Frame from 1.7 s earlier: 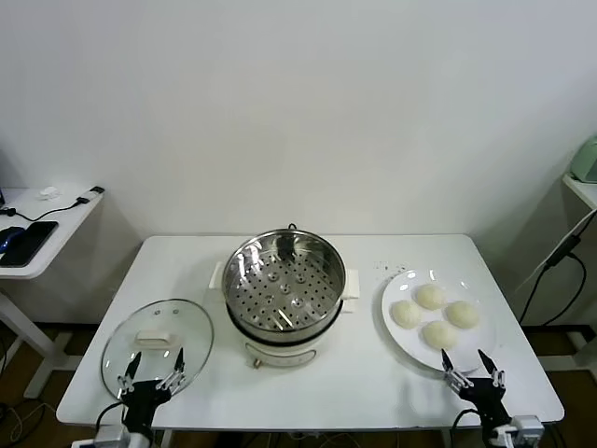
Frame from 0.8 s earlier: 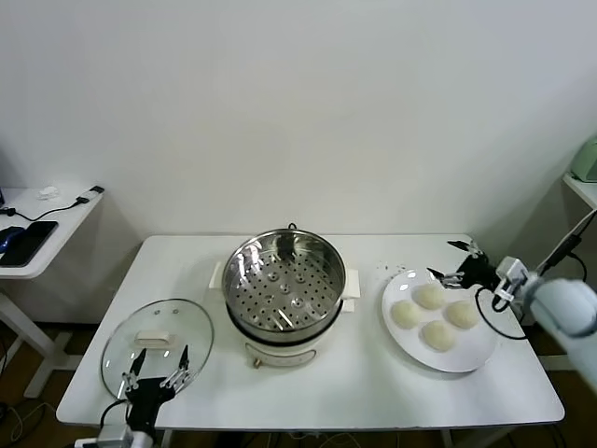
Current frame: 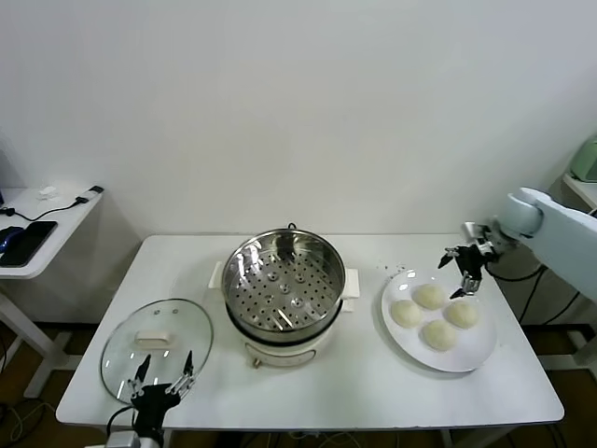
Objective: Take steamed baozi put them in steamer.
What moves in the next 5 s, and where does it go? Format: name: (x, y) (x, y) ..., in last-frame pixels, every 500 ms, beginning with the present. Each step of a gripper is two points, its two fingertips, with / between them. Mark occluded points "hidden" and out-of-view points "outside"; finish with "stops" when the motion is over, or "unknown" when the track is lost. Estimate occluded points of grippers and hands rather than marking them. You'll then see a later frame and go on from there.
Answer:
white baozi: (430, 297) (430, 297) (428, 296) (428, 284) (383, 265) (308, 247) (296, 255) (288, 260) stops
robot's left gripper: (148, 352)/(188, 348) (148, 357)/(188, 352) (150, 358)/(190, 353) (150, 358)/(191, 354) (158, 358)/(199, 354) (164, 361)/(205, 358) (167, 363)/(208, 361) (169, 363)/(209, 360) (172, 365)/(213, 363) (169, 361)/(210, 359) (167, 364)/(207, 361)
robot's right gripper: (440, 272)/(451, 302) (432, 279)/(441, 306) (428, 285)/(434, 309) (427, 278)/(433, 300) (369, 214)/(384, 237) (293, 249)/(321, 263) (279, 258)/(306, 266) (272, 259)/(304, 269) (281, 239)/(313, 254) (381, 229)/(401, 259) (413, 277)/(422, 309)

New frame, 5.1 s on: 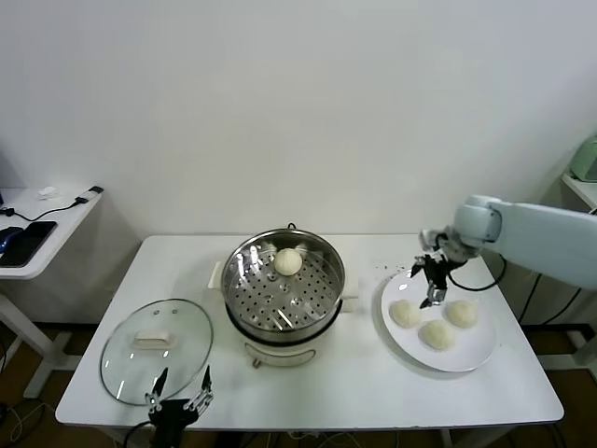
white baozi: (406, 314) (406, 314) (403, 312) (400, 286) (359, 274) (293, 272) (262, 275) (257, 283) stops
robot's left gripper: (166, 365)/(207, 362) (166, 369)/(207, 366) (169, 369)/(210, 367) (173, 371)/(214, 369) (179, 366)/(220, 365) (183, 364)/(223, 364) (185, 368)/(225, 367) (186, 367)/(226, 367) (185, 364)/(225, 364) (177, 358)/(218, 356) (170, 361)/(211, 359)
robot's right gripper: (413, 283)/(421, 314) (410, 297)/(415, 327) (406, 302)/(409, 325) (404, 283)/(409, 307) (349, 235)/(355, 260) (279, 254)/(284, 279) (261, 272)/(264, 296) (257, 269)/(260, 301) (294, 239)/(301, 271) (410, 259)/(420, 292) (439, 300)/(447, 333)

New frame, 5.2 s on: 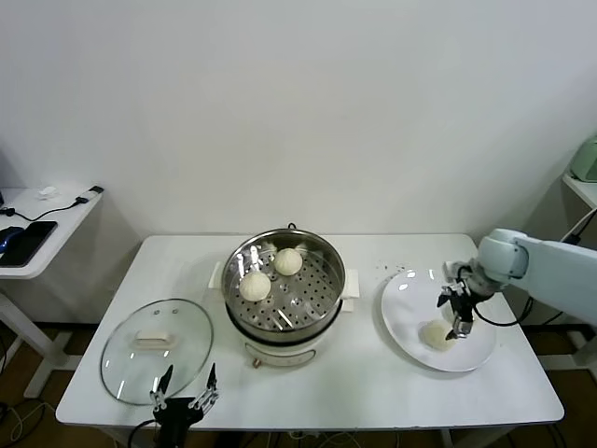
white baozi: (438, 335) (438, 333) (427, 309) (372, 249) (301, 275) (285, 304) (278, 315) stops
robot's right gripper: (440, 310)/(448, 343) (437, 324)/(442, 352) (429, 301)/(435, 326) (350, 231)/(368, 255) (282, 285)/(313, 295) (269, 316)/(300, 320) (259, 313)/(297, 317) (292, 259)/(329, 272) (414, 238)/(439, 268) (460, 284)/(475, 316) (460, 296)/(470, 327)

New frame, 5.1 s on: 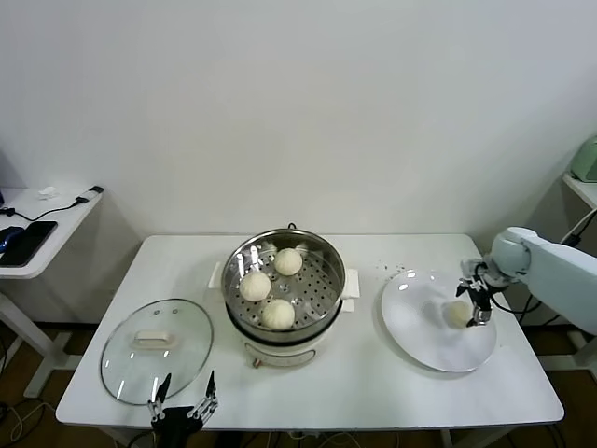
white baozi: (462, 314) (460, 313) (438, 271) (396, 275) (354, 280) (312, 285) stops
robot's left gripper: (169, 371)/(211, 368) (170, 370)/(212, 367) (172, 365)/(214, 363) (179, 359)/(220, 357) (179, 358)/(220, 356) (179, 358)/(220, 356) (173, 355)/(215, 353) (166, 342)/(207, 339) (155, 332)/(197, 330) (141, 328)/(184, 326) (121, 327)/(164, 333)
robot's right gripper: (459, 299)/(469, 329) (460, 304)/(467, 327) (431, 261)/(438, 285) (344, 231)/(350, 257) (314, 263)/(319, 289) (312, 272)/(317, 302) (305, 261)/(308, 294) (317, 186)/(305, 217) (396, 179)/(369, 200) (437, 235)/(405, 244) (442, 300)/(408, 303)

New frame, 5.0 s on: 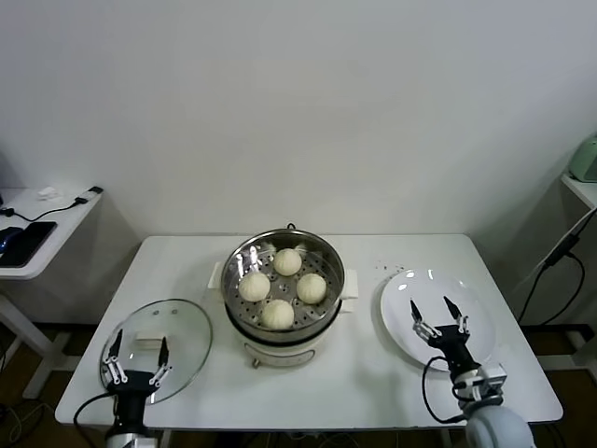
glass lid with white handle: (157, 351) (157, 351) (157, 351) (157, 351) (156, 351) (148, 348) (128, 316) (161, 281) (237, 270) (278, 274) (285, 279)
robot's left gripper: (121, 327)/(164, 333) (126, 328)/(150, 344) (136, 324)/(151, 342) (143, 316)/(153, 331) (149, 326)/(152, 331) (146, 325)/(148, 327) (113, 288)/(115, 289) (145, 247)/(146, 250) (226, 237)/(228, 239) (278, 240)/(279, 242) (280, 246)/(281, 248)
robot's right gripper: (442, 300)/(408, 303) (436, 322)/(401, 325) (436, 329)/(401, 331) (432, 330)/(398, 333) (426, 332)/(391, 335) (422, 336)/(388, 340) (429, 338)/(393, 343) (440, 340)/(402, 345) (447, 344)/(409, 348) (457, 345)/(418, 346) (463, 344)/(423, 343)

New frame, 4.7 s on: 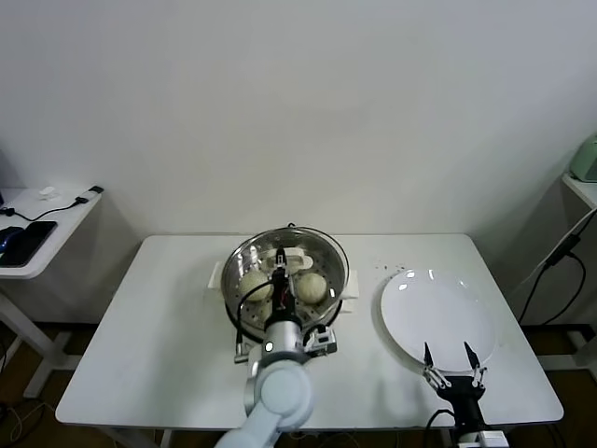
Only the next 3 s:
robot's left gripper: (281, 244)/(282, 247) (280, 247)/(280, 250) (278, 249)/(278, 251) (282, 242)/(289, 261) (252, 234)/(281, 259) (149, 258)/(192, 262) (145, 297)/(184, 296)
robot's right gripper: (461, 344)/(421, 344) (463, 342)/(423, 342) (460, 342)/(420, 342) (454, 339)/(415, 340) (451, 337)/(412, 339) (449, 333)/(410, 335) (452, 338)/(413, 338)

